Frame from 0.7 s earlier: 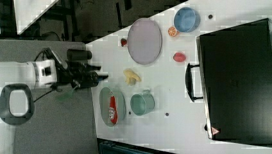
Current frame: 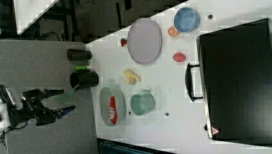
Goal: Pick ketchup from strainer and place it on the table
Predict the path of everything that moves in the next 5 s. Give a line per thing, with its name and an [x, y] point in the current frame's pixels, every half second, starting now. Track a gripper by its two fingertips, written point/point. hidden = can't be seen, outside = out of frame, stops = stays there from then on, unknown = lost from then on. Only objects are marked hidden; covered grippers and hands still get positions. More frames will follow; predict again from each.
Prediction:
red ketchup bottle: [113, 109] [113, 109] [113, 109] [113, 109] [113, 109] [108, 111] [100, 113] [92, 116] [86, 108] [81, 94] [103, 84]
robot gripper: [76, 107]/[64, 91] [80, 103]/[70, 97] [88, 104]/[81, 102] [98, 106]/[93, 106] [110, 107]/[106, 107] [111, 109]/[108, 109] [104, 112]/[100, 112] [96, 115]/[92, 114] [90, 107]/[86, 107] [85, 94]/[81, 94] [107, 83]/[102, 83]

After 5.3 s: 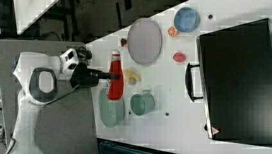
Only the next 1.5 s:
red ketchup bottle: [115, 78] [132, 81] [149, 86] [159, 89]
robot gripper: [120, 77]/[114, 77] [136, 81]/[130, 81] [151, 87]/[147, 87] [160, 91]/[156, 91]

